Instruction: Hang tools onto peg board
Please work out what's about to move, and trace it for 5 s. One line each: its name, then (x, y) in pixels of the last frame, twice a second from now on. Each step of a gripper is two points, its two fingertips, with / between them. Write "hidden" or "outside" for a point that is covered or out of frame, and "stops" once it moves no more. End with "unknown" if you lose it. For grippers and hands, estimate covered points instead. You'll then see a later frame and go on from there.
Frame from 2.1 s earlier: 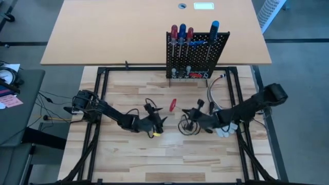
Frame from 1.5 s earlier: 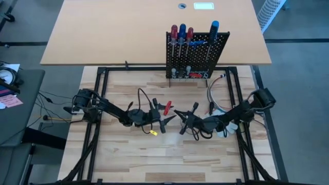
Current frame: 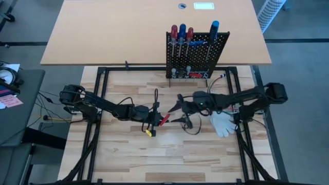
red T-handle hex key: (164, 120) (168, 116) (173, 112) (183, 102) (203, 77) (202, 71) (200, 72) (199, 74) stops
robot's left gripper: (169, 121)/(169, 121) (169, 120)/(169, 120) (169, 120)/(168, 121) (158, 113)/(158, 116) stops
robot's right gripper: (171, 121)/(169, 112) (167, 120)/(166, 115) (168, 122)/(168, 120) (186, 103)/(186, 101) (207, 74)/(208, 72) (202, 74)/(204, 73) (201, 75)/(202, 74) (200, 78)/(203, 76) (202, 87)/(207, 82) (201, 106)/(204, 101) (204, 114)/(205, 112)

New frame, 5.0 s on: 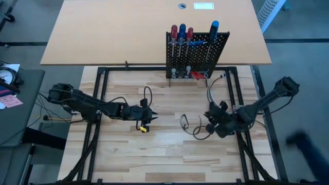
small black-handled tool: (211, 108) hidden hidden hidden hidden hidden (201, 89) (191, 103) (184, 110) stops
robot's left gripper: (158, 114)/(158, 117) (157, 115)/(158, 118) (157, 117)/(157, 120) (157, 117)/(157, 120) (157, 117)/(157, 120) (157, 117)/(157, 120) (158, 116)/(158, 120) (177, 113)/(177, 118) (187, 110)/(187, 119) (187, 115)/(187, 117) (185, 113)/(185, 113)
robot's right gripper: (204, 114)/(205, 112) (217, 107)/(220, 105) (211, 103)/(221, 100) (207, 107)/(215, 104) (208, 108)/(213, 106) (203, 102)/(206, 100) (199, 90)/(202, 88) (188, 104)/(189, 100) (183, 111)/(184, 106) (182, 112)/(183, 107) (183, 112)/(185, 104)

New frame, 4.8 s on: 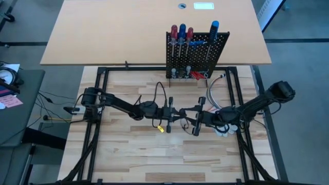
small black-handled tool: (182, 113) (185, 110) (185, 110) (195, 97) (213, 80) (212, 72) (211, 69) (211, 67) (211, 68) (211, 69) (209, 70)
robot's left gripper: (187, 117)/(187, 117) (184, 112)/(184, 112) (184, 111)/(184, 112) (180, 112)/(180, 115) (172, 121)/(172, 125) stops
robot's right gripper: (181, 114)/(182, 108) (183, 113)/(186, 103) (184, 111)/(185, 105) (193, 98)/(195, 94) (213, 76)/(216, 74) (207, 66)/(211, 63) (205, 64)/(208, 62) (207, 65)/(211, 63) (207, 68)/(211, 66) (210, 66)/(214, 64) (207, 69)/(210, 67)

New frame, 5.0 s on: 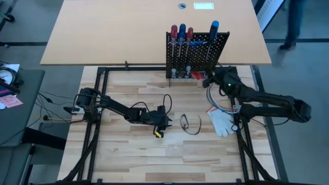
clear safety glasses with black frame: (191, 125) (191, 125) (191, 125) (191, 125) (190, 125) (190, 125) (187, 131) (187, 131) (188, 129) (186, 129) (184, 118)
robot's left gripper: (172, 122)/(172, 126) (172, 122)/(172, 126) (172, 122)/(172, 126) (172, 122)/(171, 126) (174, 125)/(173, 129) (181, 129)/(180, 133) (180, 123)/(179, 127) (174, 126)/(174, 130) (173, 125)/(173, 129) (171, 122)/(170, 126) (162, 112)/(162, 116)
robot's right gripper: (207, 69)/(210, 67) (205, 70)/(208, 69) (205, 69)/(211, 67) (207, 71)/(212, 67) (196, 112)/(198, 107) (200, 121)/(201, 120) (195, 123)/(196, 122) (198, 121)/(201, 115) (191, 118)/(192, 115) (189, 120)/(189, 117) (191, 108)/(191, 108)

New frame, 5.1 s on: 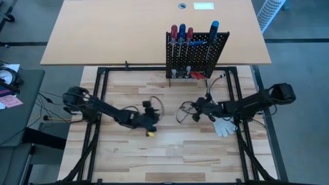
clear safety glasses with black frame: (183, 113) (181, 108) (179, 131) (179, 130) (177, 130) (172, 127) (166, 124) (170, 112) (174, 98) (173, 98) (172, 100)
robot's left gripper: (160, 110)/(160, 114) (162, 106)/(163, 111) (171, 111)/(172, 116) (174, 112)/(175, 119) (177, 117)/(177, 119) (173, 118)/(173, 118) (171, 115)/(171, 115) (172, 96)/(172, 96) (170, 90)/(170, 90) stops
robot's right gripper: (191, 104)/(191, 104) (185, 97)/(185, 97) (176, 114)/(176, 114) (176, 113)/(176, 113) (176, 114)/(176, 113) (183, 118)/(182, 109) (175, 121)/(176, 112) (179, 114)/(181, 106) (171, 106)/(175, 100) (168, 100)/(171, 95) (169, 98)/(170, 97)

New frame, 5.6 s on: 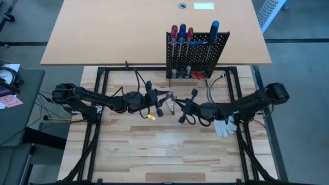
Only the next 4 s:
clear safety glasses with black frame: (171, 103) (170, 101) (170, 99) (170, 98) (173, 100) (179, 105) (182, 105) (179, 101) (176, 101)
robot's left gripper: (170, 92)/(171, 95) (171, 95)/(171, 95) (170, 91)/(170, 92) (170, 90)/(170, 91) (169, 91)/(171, 94) (168, 92)/(169, 96) (170, 101)/(171, 105) (176, 100)/(177, 104) (176, 102)/(177, 103)
robot's right gripper: (174, 99)/(174, 99) (174, 103)/(174, 102) (169, 102)/(174, 95) (169, 98)/(170, 96) (171, 98)/(171, 97) (181, 102)/(181, 102) (183, 105)/(183, 105) (175, 104)/(175, 104) (174, 104)/(174, 104)

